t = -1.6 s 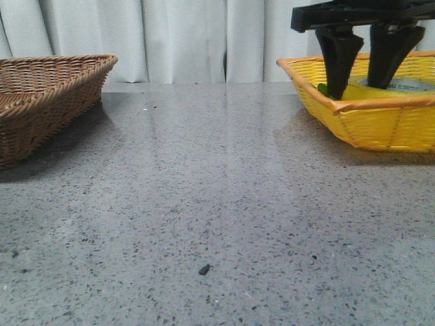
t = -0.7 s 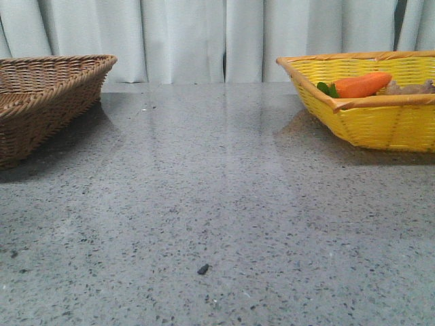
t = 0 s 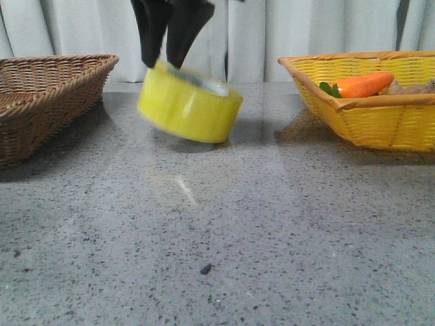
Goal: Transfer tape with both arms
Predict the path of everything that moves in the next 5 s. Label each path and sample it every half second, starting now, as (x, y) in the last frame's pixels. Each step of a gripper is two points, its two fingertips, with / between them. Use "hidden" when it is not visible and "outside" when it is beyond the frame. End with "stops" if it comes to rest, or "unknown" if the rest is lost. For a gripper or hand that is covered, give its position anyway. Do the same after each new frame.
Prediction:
yellow tape roll: (190, 103) (181, 112) (172, 120) (170, 122) (171, 121) (172, 120) hidden hidden hidden hidden hidden
left gripper: outside outside (136, 18)/(165, 5) (127, 68)/(163, 64) (134, 103)/(163, 103) (136, 109)/(154, 110) outside outside outside outside outside

